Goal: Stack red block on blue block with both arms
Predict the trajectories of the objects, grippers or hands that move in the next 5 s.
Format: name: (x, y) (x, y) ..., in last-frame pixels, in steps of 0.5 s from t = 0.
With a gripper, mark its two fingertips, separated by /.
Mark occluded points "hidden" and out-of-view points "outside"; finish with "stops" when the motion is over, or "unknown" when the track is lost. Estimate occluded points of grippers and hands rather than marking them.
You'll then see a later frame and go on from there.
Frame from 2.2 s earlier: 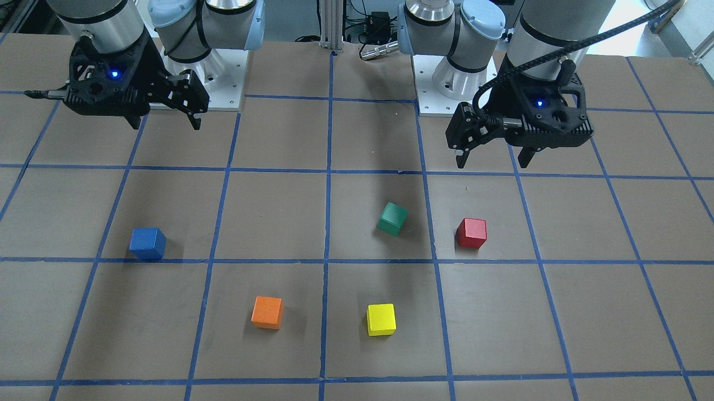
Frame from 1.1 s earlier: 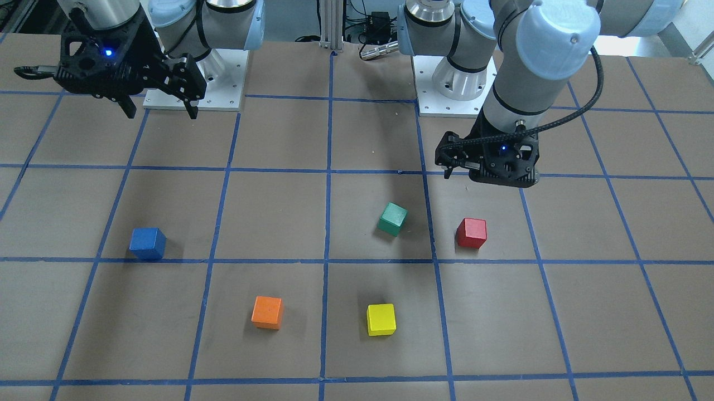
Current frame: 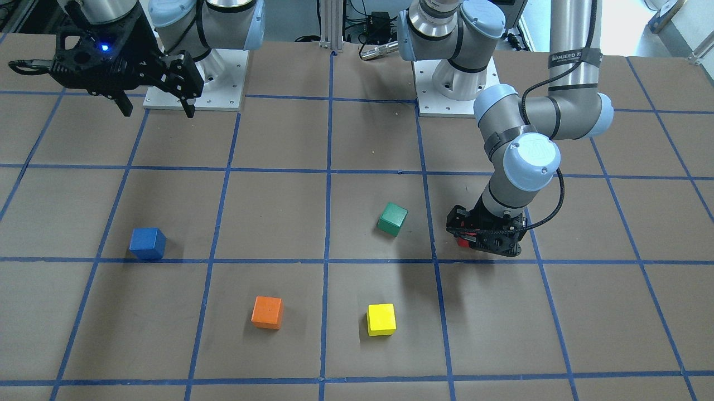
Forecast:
red block: (472, 233) (440, 238) (408, 244) (374, 249) (332, 249) (324, 250) stops
robot's left gripper: (496, 241)/(457, 234) (484, 242)/(456, 237) (465, 248)/(441, 245) (382, 251)/(357, 250) (338, 253)/(314, 252) (342, 257)/(305, 258) (386, 240)/(335, 239) (473, 178)/(417, 168) (491, 166)/(436, 158) stops
robot's right gripper: (190, 115)/(133, 114) (190, 115)/(132, 114) (189, 115)/(132, 114) (189, 115)/(132, 114) (189, 115)/(132, 113) (189, 114)/(131, 113) (192, 117)/(135, 116) (217, 170)/(163, 167) (287, 208)/(239, 203) (327, 230)/(283, 230) (339, 242)/(297, 246)

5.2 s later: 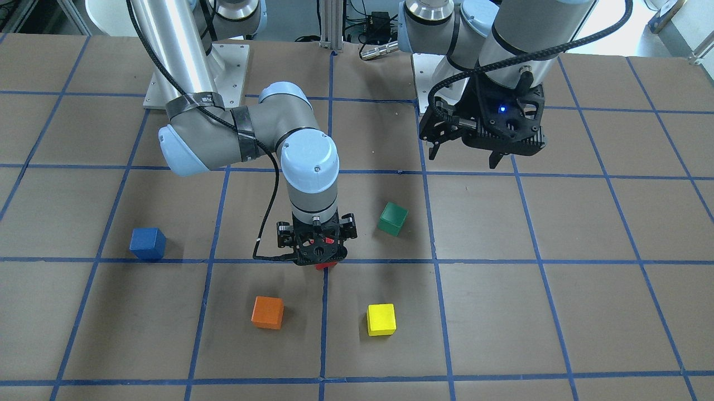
red block: (324, 252) (324, 252) (310, 245) (266, 225) (222, 204) (182, 197) (163, 211) (145, 226) (135, 234) stops
robot's right gripper: (339, 244)/(298, 249) (341, 246)/(301, 252) (333, 247)/(307, 251) (310, 225)/(284, 228) (239, 196)/(211, 196) (189, 195)/(161, 196) (161, 217)/(134, 220) (152, 227)/(125, 232) stops

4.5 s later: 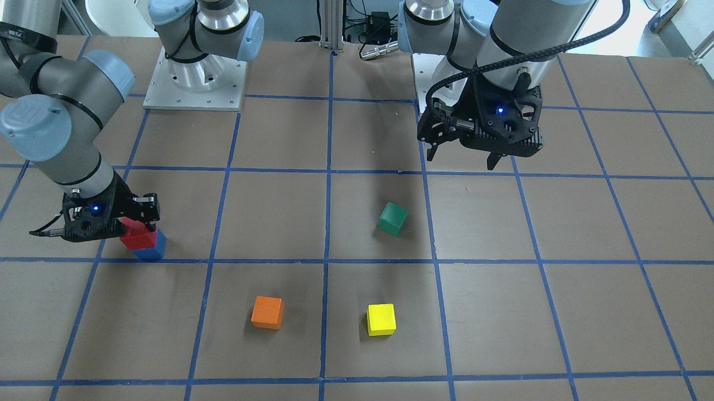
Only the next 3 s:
robot's right gripper: (152, 230)/(126, 234) (152, 230)/(125, 234) (158, 227)/(113, 233) (146, 197)/(97, 200) (154, 141)/(102, 136) (195, 135)/(143, 129) (201, 139)/(148, 134)

